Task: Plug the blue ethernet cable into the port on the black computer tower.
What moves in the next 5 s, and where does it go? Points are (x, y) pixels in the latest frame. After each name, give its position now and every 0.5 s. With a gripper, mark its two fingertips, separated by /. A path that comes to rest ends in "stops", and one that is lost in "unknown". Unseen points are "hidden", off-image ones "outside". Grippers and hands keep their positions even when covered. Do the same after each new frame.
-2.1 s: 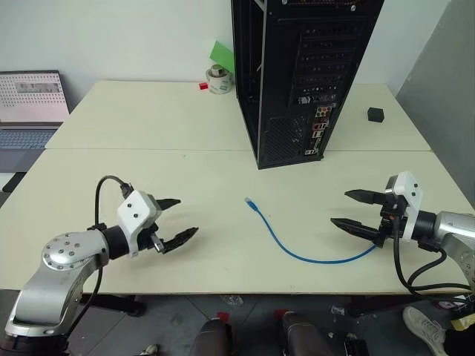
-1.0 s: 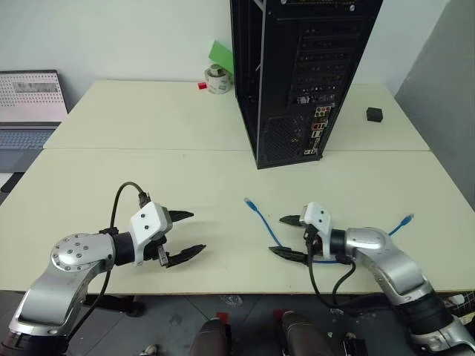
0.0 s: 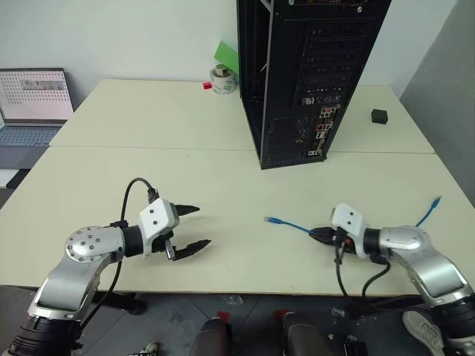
blue ethernet cable: (359, 234) (361, 236) (361, 237) (358, 237) (347, 235) (342, 236) (341, 236) (340, 234) (339, 229) (338, 225) (335, 225)
left gripper: (200, 208)/(211, 240) (204, 210)/(215, 242) (208, 212)/(219, 244) (216, 213)/(225, 245) (241, 213)/(247, 244) (251, 217)/(254, 238) (256, 225)/(258, 232) (257, 220)/(257, 228) (257, 207)/(254, 217) (256, 202)/(252, 214) (255, 200)/(250, 212)
right gripper: (310, 230)/(309, 234) (304, 228)/(301, 237) (289, 221)/(284, 235) (282, 221)/(281, 227) (270, 221)/(270, 228) (264, 224)/(264, 231) (263, 225)/(263, 235) (269, 218)/(265, 240) (273, 204)/(264, 229) (260, 203)/(250, 222) (259, 205)/(254, 211)

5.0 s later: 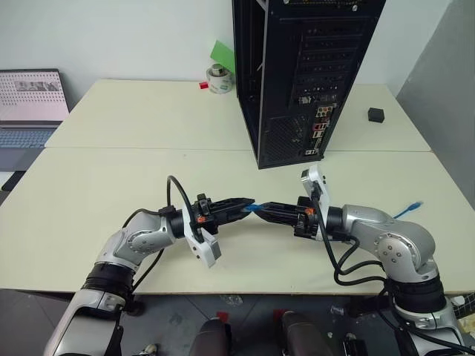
blue ethernet cable: (335, 225) (334, 226) (339, 220) (366, 204) (371, 206) (372, 206) (372, 206) (372, 205) (372, 205) (370, 203) (368, 202)
left gripper: (255, 200)/(250, 212) (253, 196)/(251, 211) (248, 167)/(259, 197) (260, 140)/(282, 164) (266, 144)/(290, 165) (266, 142)/(289, 163) (266, 142)/(289, 163) (264, 141)/(288, 162) (262, 142)/(286, 163) (256, 144)/(280, 165) (251, 147)/(275, 167)
right gripper: (259, 205)/(254, 211) (261, 202)/(257, 208) (281, 181)/(277, 184) (320, 140)/(315, 142) (323, 136)/(318, 137) (324, 133)/(319, 135) (323, 133)/(318, 134) (323, 132)/(319, 133) (325, 133)/(318, 135) (330, 136)/(315, 142) (334, 139)/(312, 149)

